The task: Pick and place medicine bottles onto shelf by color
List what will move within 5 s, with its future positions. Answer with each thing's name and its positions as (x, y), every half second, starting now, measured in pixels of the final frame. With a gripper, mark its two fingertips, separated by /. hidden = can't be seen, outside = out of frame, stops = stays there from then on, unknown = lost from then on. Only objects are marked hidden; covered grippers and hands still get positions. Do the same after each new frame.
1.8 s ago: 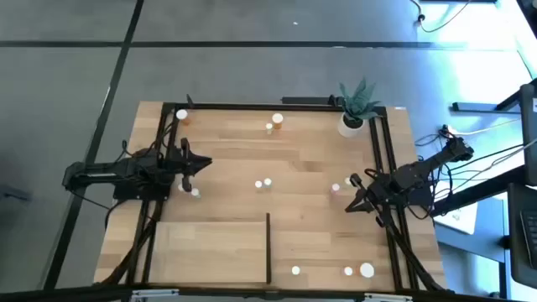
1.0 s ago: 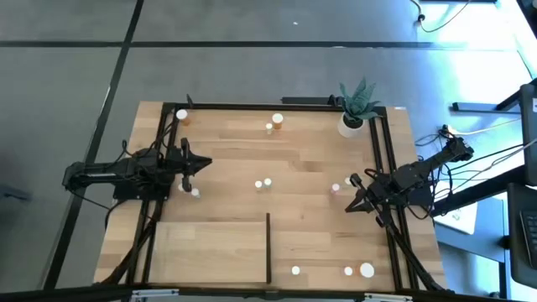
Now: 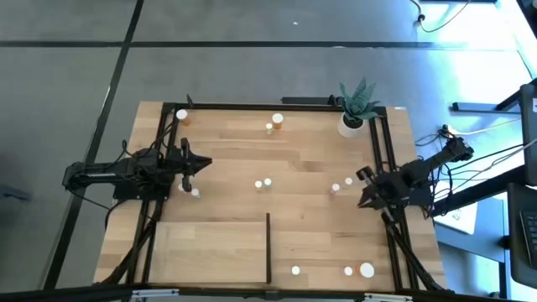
robot's left gripper: (212, 160)/(212, 162) (212, 160)/(212, 161) (212, 160)/(212, 161) (202, 151)/(203, 152) (217, 151)/(217, 153) (212, 161)/(213, 162) (213, 161)/(213, 162) (215, 160)/(215, 162) (217, 162)/(218, 164) (220, 161)/(223, 167) (232, 162)/(237, 180)
robot's right gripper: (361, 205)/(360, 204) (352, 187)/(352, 186) (347, 182)/(347, 181) (345, 174)/(345, 173) (345, 174)/(345, 173) (345, 174)/(345, 173) (346, 161)/(346, 160) stops

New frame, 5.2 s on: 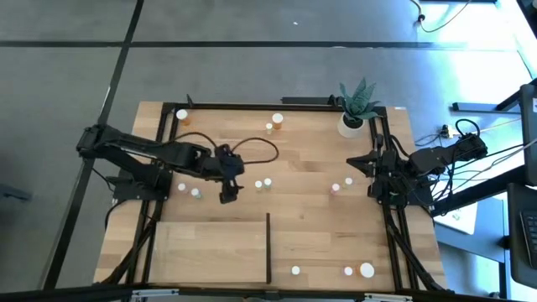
small white-capped medicine bottle: (258, 185) (258, 185) hidden hidden hidden hidden hidden hidden hidden hidden (237, 221)
robot's left gripper: (242, 167)/(245, 187) (253, 174)/(255, 194) (256, 172)/(258, 191) (257, 173)/(259, 192) (259, 175)/(260, 194) (259, 178)/(260, 191) (260, 180)/(260, 189) (260, 182)/(260, 188) (257, 183)/(258, 188) (245, 193)/(247, 198) (237, 214)/(238, 219)

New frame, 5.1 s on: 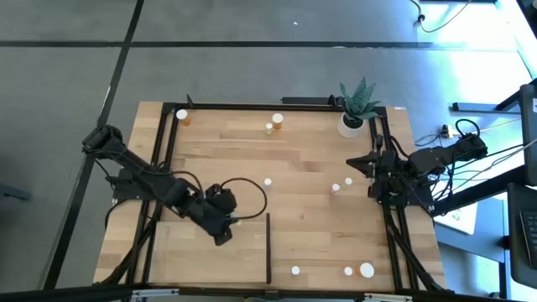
small white-capped medicine bottle: (237, 221) (236, 234) (234, 245) (232, 257) (237, 258) hidden hidden hidden hidden hidden hidden
robot's left gripper: (236, 215)/(238, 221) (238, 233)/(240, 239) (238, 251)/(238, 257) (236, 255)/(235, 261) (239, 255)/(238, 262) (244, 260)/(243, 267) (247, 263)/(246, 269) (251, 266)/(251, 273) (250, 263)/(249, 269) stops
robot's right gripper: (345, 164)/(345, 163) (355, 199)/(354, 198) (360, 196)/(359, 195) stops

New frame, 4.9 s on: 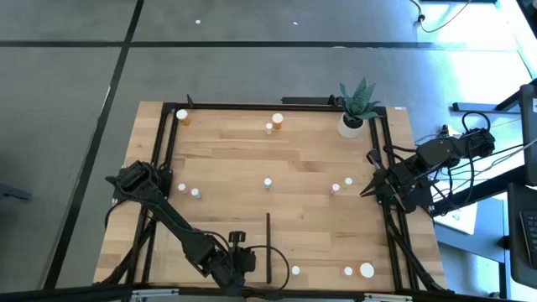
robot's left gripper: (250, 261)/(249, 268) (249, 260)/(248, 269) (250, 259)/(250, 272) (251, 258)/(250, 272) (249, 253)/(248, 267) (240, 213)/(243, 226) (233, 186)/(236, 198) (217, 179)/(221, 191) (209, 185)/(215, 196) (191, 187)/(199, 196) (193, 188)/(200, 197)
robot's right gripper: (360, 196)/(359, 195) (360, 196)/(359, 195) (360, 196)/(359, 195) (360, 196)/(359, 195) (360, 196)/(359, 195) (360, 196)/(359, 195) (360, 196)/(359, 195) (350, 170)/(349, 169) (344, 171)/(344, 170) (332, 179)/(331, 178) (329, 180)/(329, 179)

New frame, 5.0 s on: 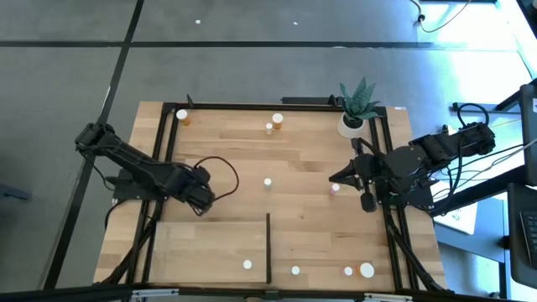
robot's left gripper: (193, 188)/(200, 197) (196, 190)/(203, 199) (197, 189)/(204, 197) (189, 187)/(197, 195) (189, 189)/(196, 197) (194, 189)/(201, 197) (194, 189)/(201, 197) (194, 188)/(201, 196) (196, 189)/(202, 196) (197, 190)/(201, 195) (202, 195)/(205, 199)

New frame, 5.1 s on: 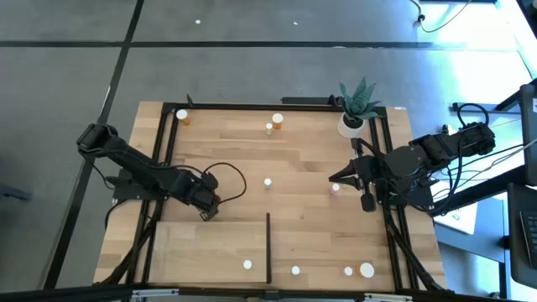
robot's left gripper: (206, 196)/(209, 201) (216, 211)/(217, 216) (223, 242)/(223, 249) (225, 259)/(225, 266) (226, 258)/(226, 265) (225, 259)/(225, 266) (225, 260)/(225, 266) (226, 260)/(225, 267) (226, 261)/(225, 269) (226, 258)/(225, 272) (230, 255)/(230, 274)

